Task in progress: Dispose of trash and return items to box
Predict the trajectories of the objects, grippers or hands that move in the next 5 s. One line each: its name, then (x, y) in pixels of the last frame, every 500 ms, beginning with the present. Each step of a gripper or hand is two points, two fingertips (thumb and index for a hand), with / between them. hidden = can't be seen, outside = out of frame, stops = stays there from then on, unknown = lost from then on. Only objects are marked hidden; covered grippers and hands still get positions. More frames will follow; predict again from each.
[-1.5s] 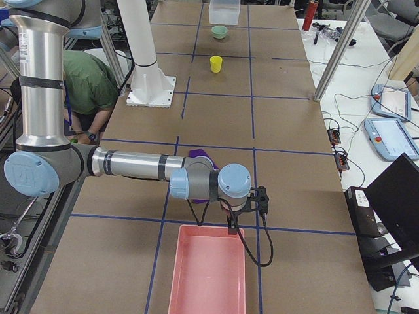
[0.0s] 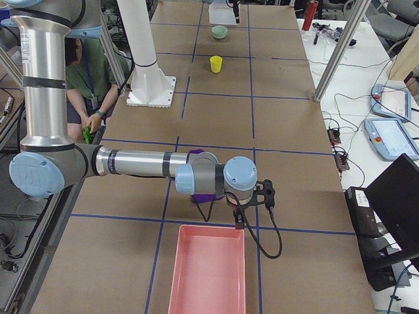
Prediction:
yellow cup: (216, 64) (216, 64) (216, 64) (216, 64) (216, 64) (218, 61) (224, 52) (231, 43) (237, 29) (243, 16) (249, 3)
hand on the left: (88, 124)/(86, 130) (85, 130)/(84, 136) (81, 135)/(82, 142) (76, 134)/(77, 141) (74, 133)/(74, 140) (75, 133)/(75, 140) (78, 134)/(78, 140) outside outside outside outside
hand on the right: (88, 124)/(90, 133) (80, 123)/(80, 132) (71, 122)/(70, 130) (72, 128)/(72, 137) (75, 132)/(76, 142) (76, 133)/(77, 142) (78, 133)/(81, 140) (83, 132)/(86, 139) outside outside outside
robot's left gripper: (237, 24)/(237, 27) (223, 46)/(224, 49) (220, 55)/(221, 60) (217, 58)/(217, 64) (215, 60)/(215, 65) (215, 63)/(216, 64) (221, 54)/(221, 54) (231, 43)/(231, 43) (241, 28)/(241, 29) (246, 12)/(246, 12) (250, 2)/(250, 2)
robot's right gripper: (237, 199)/(239, 223) (236, 200)/(238, 224) (236, 200)/(237, 224) (236, 199)/(238, 224) (236, 199)/(237, 223) (237, 198)/(238, 222) (240, 186)/(239, 209) (238, 168)/(236, 187) (226, 165)/(224, 182) (218, 172)/(216, 188) (217, 177)/(216, 186)

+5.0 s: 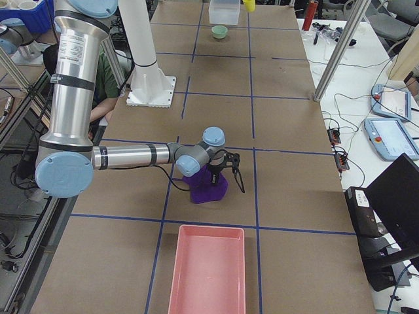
yellow cup: (249, 3) hidden hidden hidden hidden (225, 5) (225, 6) (225, 8) stops
purple cloth: (204, 181) (213, 178) (222, 175) (227, 175) (228, 176) (229, 177) (229, 181) (227, 187) (224, 199) (217, 222) (210, 246)
robot's left gripper: (249, 3)/(249, 3) outside outside outside (229, 2)/(229, 2) (226, 5)/(226, 6) (225, 8)/(225, 8) (225, 9)/(225, 10) (231, 5)/(229, 8) outside/(237, 1) (241, 2)/(239, 6)
robot's right gripper: (217, 176)/(216, 187) (219, 180)/(219, 180) (226, 167)/(226, 168) (229, 155)/(229, 156) (233, 154)/(232, 155) (232, 157)/(232, 157) (230, 166)/(230, 167) (228, 173)/(228, 173) (227, 178)/(227, 179) (223, 202)/(223, 202) (211, 244)/(211, 244)

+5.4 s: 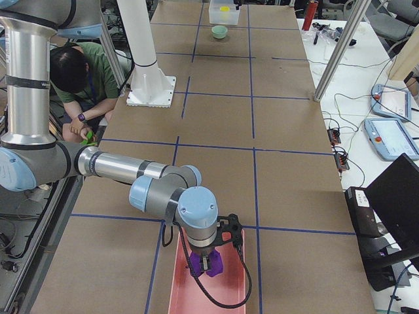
pale green bowl: (219, 31) (219, 31) (219, 31) (219, 31) (219, 32) (219, 32) (219, 32) (218, 29) (220, 22) hidden hidden
purple cloth: (206, 263) (211, 287) (214, 296) stops
hand on the right: (71, 130)/(77, 135) (71, 130)/(77, 135) (71, 130)/(77, 135) (71, 130)/(77, 135) (71, 130)/(77, 135) (71, 130)/(77, 136) (73, 131)/(79, 136) (81, 133)/(87, 138) (82, 133)/(88, 140) (79, 133)/(86, 139) (76, 132)/(83, 139)
robot's left gripper: (239, 12)/(236, 16) (236, 19)/(234, 22) (234, 24)/(231, 28) (226, 23)/(224, 27) (221, 26)/(219, 31) (219, 30)/(217, 34) (219, 33)/(218, 34) (219, 31)/(219, 31) (223, 21)/(223, 21) (233, 4)/(233, 4) outside
robot's right gripper: (205, 259)/(205, 260) (212, 276)/(213, 278) (221, 259)/(225, 286) (229, 239)/(232, 269) (232, 219)/(234, 248) (237, 204)/(239, 231) (244, 181)/(245, 204) (247, 173)/(250, 195) (246, 173)/(249, 195) (241, 177)/(244, 199) (240, 178)/(242, 201)

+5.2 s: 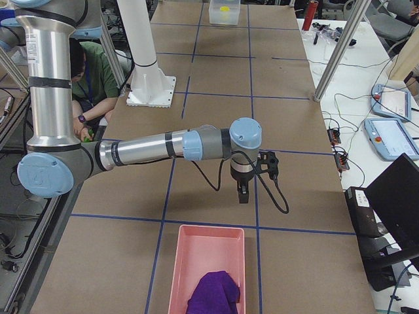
robot's left gripper: outside outside outside outside outside outside outside outside stops
robot's right gripper: (240, 179)/(242, 201) (240, 178)/(243, 201) (240, 178)/(243, 200) (239, 179)/(242, 201) (236, 182)/(239, 204) (234, 187)/(236, 209) (232, 193)/(235, 216) (228, 192)/(229, 215) (225, 196)/(225, 219) (226, 197)/(226, 220) (230, 198)/(231, 221)

